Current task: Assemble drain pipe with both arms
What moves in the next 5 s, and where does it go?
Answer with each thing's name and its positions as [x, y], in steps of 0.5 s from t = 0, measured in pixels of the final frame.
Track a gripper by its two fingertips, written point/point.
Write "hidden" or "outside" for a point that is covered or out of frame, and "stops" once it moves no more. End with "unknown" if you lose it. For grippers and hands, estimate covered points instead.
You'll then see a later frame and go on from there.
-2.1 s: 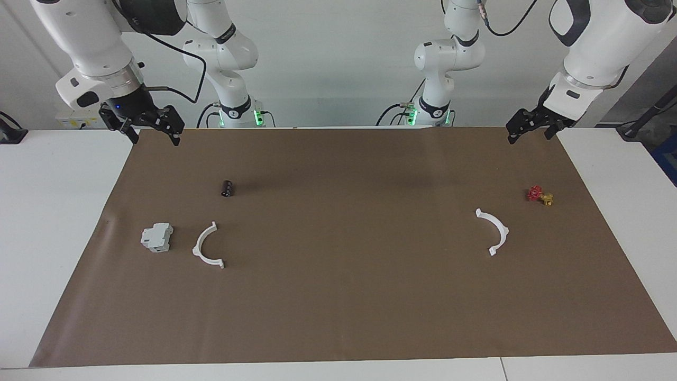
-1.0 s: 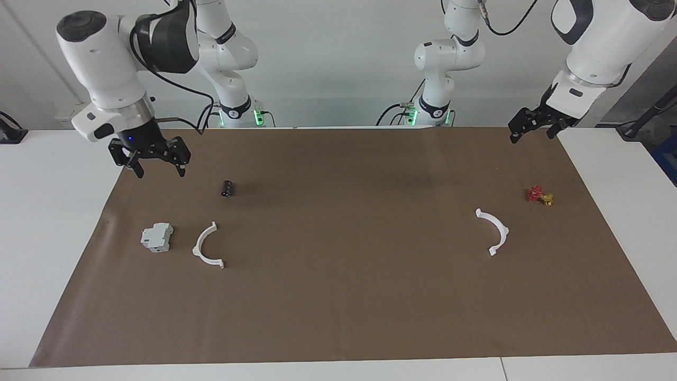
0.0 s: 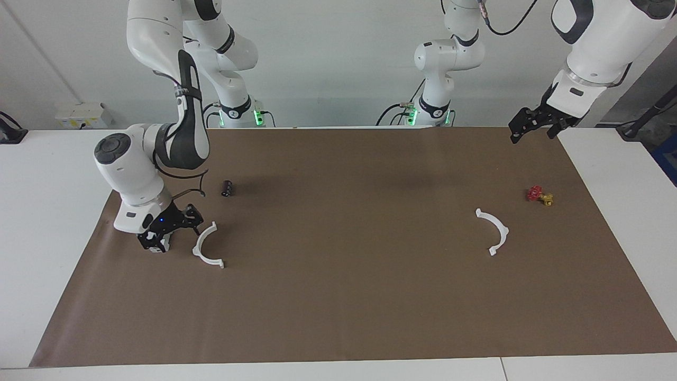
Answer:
white half-ring pipe clamp: [207, 246] [207, 246] [207, 246] [213, 246] [252, 241] [301, 233] [336, 227] [352, 222] stops
robot's left gripper: [517, 140]/[551, 135] [517, 140]/[551, 135] [517, 140]/[551, 135] [517, 140]/[552, 135] [517, 140]/[552, 135] [517, 140]/[552, 135] [517, 140]/[551, 135] [517, 140]/[551, 135] [517, 140]/[551, 135] [516, 139]/[551, 135] [512, 153]/[545, 148]
robot's right gripper: [175, 259]/[204, 242] [182, 265]/[207, 250] [193, 260]/[198, 257] [197, 256]/[202, 254] [241, 250]/[247, 248] [293, 240]/[299, 238] [330, 234]/[335, 232] [339, 231]/[344, 229] [343, 232]/[348, 230] [337, 233]/[352, 229] [298, 219]/[331, 217]

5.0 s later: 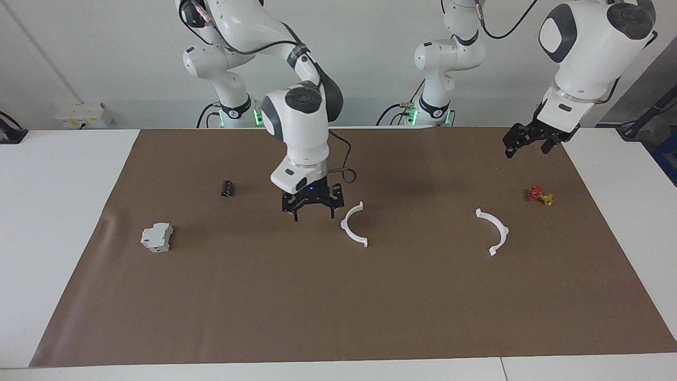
white half-ring pipe clamp: [494, 231] [494, 231] [494, 231] [494, 231] [494, 231] [494, 231] [494, 231] [493, 230] [489, 229] [476, 230] [440, 228]
robot's left gripper: [512, 153]/[545, 148] [506, 183]/[538, 178] [506, 198]/[533, 191] [495, 208]/[520, 200] [489, 219]/[511, 209] [487, 219]/[508, 209] [486, 224]/[506, 213] [489, 225]/[501, 218] [493, 223]/[494, 222] [469, 225]/[470, 224] [436, 221]/[437, 220]
robot's right gripper: [298, 220]/[331, 217] [211, 200]/[248, 203] [144, 173]/[182, 178] [129, 149]/[168, 153] [146, 144]/[186, 146] [144, 145]/[183, 147] [131, 145]/[170, 146] stops

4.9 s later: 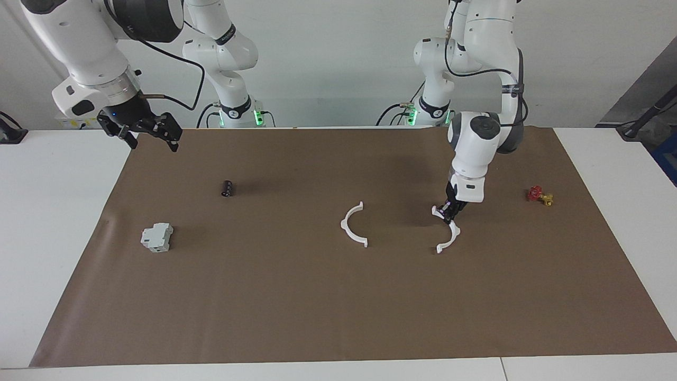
white half-ring pipe clamp: [447, 230] [420, 224] [404, 221] [399, 223] [394, 223] [390, 225] [383, 226] [386, 228] stops
robot's left gripper: [447, 223]/[448, 222] [416, 216]/[417, 215] [403, 214]/[405, 213] [401, 216]/[402, 215] [393, 216]/[394, 215] [391, 217]/[392, 216] [383, 219]/[384, 218] [386, 220]/[387, 219] stops

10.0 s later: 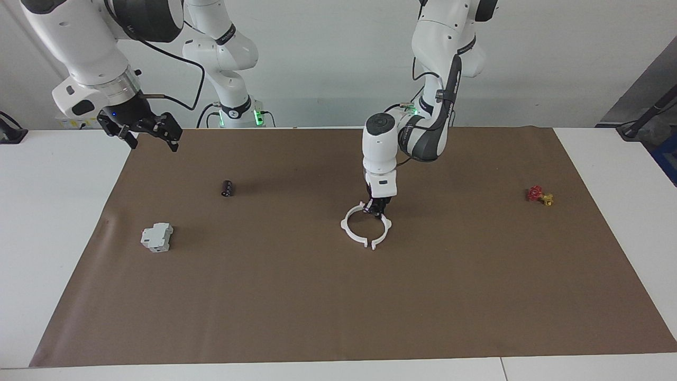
robot's left gripper: [378, 218]/[379, 217] [379, 218]/[380, 217] [379, 218]/[380, 217] [379, 218]/[380, 217] [379, 218]/[380, 217] [379, 218]/[380, 216] [379, 218]/[380, 216] [377, 219]/[381, 215] [370, 220]/[388, 205] [372, 218]/[389, 202] [382, 204]/[400, 186]

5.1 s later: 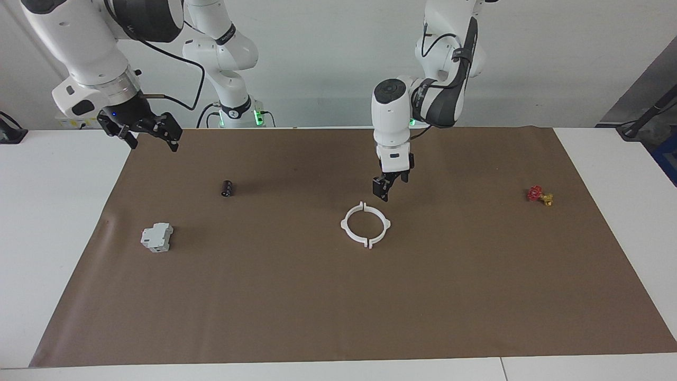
robot's left gripper: [385, 201]/[403, 183] [425, 185]/[448, 167] [490, 152]/[520, 140] [525, 132]/[561, 126] [535, 124]/[573, 119] [518, 124]/[555, 122] [515, 118]/[553, 115] [511, 131]/[548, 128] [508, 135]/[543, 132] [516, 139]/[550, 136] [518, 144]/[553, 140]

